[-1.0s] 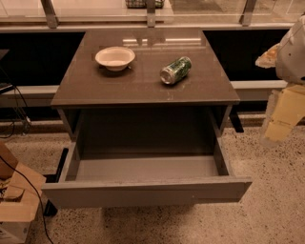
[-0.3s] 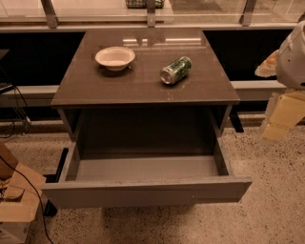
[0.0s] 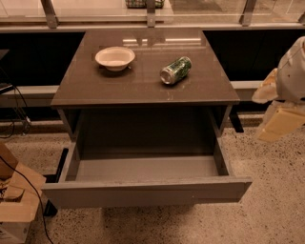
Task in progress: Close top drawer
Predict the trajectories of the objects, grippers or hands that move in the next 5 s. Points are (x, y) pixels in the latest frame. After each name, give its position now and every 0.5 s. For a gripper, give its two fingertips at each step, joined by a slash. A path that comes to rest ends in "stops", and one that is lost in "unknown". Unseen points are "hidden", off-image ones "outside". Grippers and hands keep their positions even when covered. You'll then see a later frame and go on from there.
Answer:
grey top drawer: (147, 159) (147, 159) (147, 159) (147, 159) (147, 159) (147, 159) (147, 159) (147, 157) (147, 152) (147, 149) (147, 146)
robot gripper with yellow fingers: (253, 99)/(259, 139) (247, 134)/(251, 146) (241, 152)/(243, 159) (237, 153)/(240, 161) (226, 162)/(229, 169) (217, 174)/(220, 181) (217, 187)/(218, 193) (212, 187)/(213, 193) (210, 186)/(211, 192) (206, 182)/(208, 188) (203, 178)/(204, 183)

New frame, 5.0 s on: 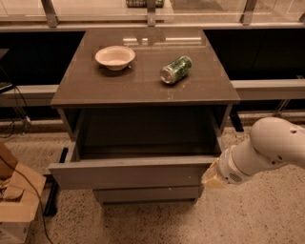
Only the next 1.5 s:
grey top drawer: (147, 146) (147, 139) (146, 132) (146, 128)
robot gripper with yellow fingers: (203, 178)/(204, 183) (198, 168)/(199, 173) (195, 159)/(196, 164) (193, 152)/(193, 157)

